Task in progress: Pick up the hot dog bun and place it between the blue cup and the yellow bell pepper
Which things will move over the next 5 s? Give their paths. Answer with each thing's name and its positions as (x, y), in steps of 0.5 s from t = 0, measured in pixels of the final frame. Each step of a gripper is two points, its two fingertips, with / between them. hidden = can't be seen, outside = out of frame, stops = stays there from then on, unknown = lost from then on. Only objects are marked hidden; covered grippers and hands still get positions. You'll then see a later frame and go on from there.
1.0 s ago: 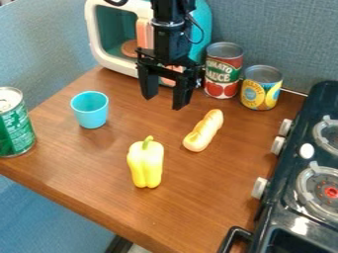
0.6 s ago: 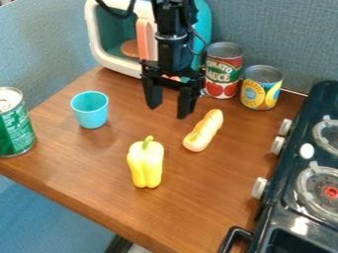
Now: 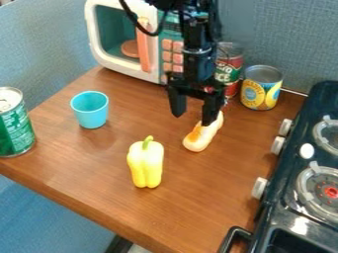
toy hot dog bun: (203, 130) (204, 131) (205, 132) (199, 131) (166, 123) (135, 110) (128, 114) (133, 121) (136, 124) stops
black robot gripper: (178, 116)/(207, 126) (189, 128)/(216, 140) (191, 135)/(214, 145) (185, 136)/(208, 146) (152, 127)/(175, 138) (120, 116)/(143, 123) (114, 119)/(136, 127) (115, 120)/(142, 128) (119, 124)/(147, 132) (127, 98)/(156, 110) (131, 82)/(162, 97)

